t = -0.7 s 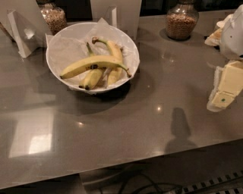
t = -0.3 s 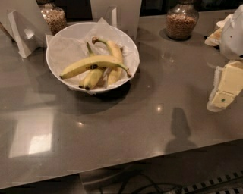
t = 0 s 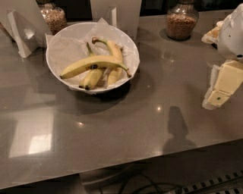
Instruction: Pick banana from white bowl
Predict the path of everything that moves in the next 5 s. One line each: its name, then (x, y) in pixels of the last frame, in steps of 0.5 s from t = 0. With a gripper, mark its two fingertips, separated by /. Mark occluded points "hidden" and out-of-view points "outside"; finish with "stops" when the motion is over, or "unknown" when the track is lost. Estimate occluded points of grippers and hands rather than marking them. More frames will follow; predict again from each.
robot gripper: (208, 107)/(203, 40) (182, 97)/(179, 31) (161, 87)/(156, 24) (145, 80)/(138, 19) (137, 76)/(128, 18) (132, 76)/(122, 20) (126, 76)/(116, 21) (119, 74)/(110, 27) (112, 68)/(107, 41) (109, 68)/(104, 45) (106, 69)/(101, 46)

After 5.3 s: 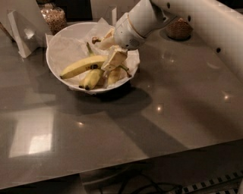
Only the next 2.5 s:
robot gripper: (104, 69)/(99, 47) (104, 69)/(99, 51) (103, 69)/(99, 53) (102, 69)/(99, 53) (101, 69)/(98, 54) (104, 66)/(99, 50)

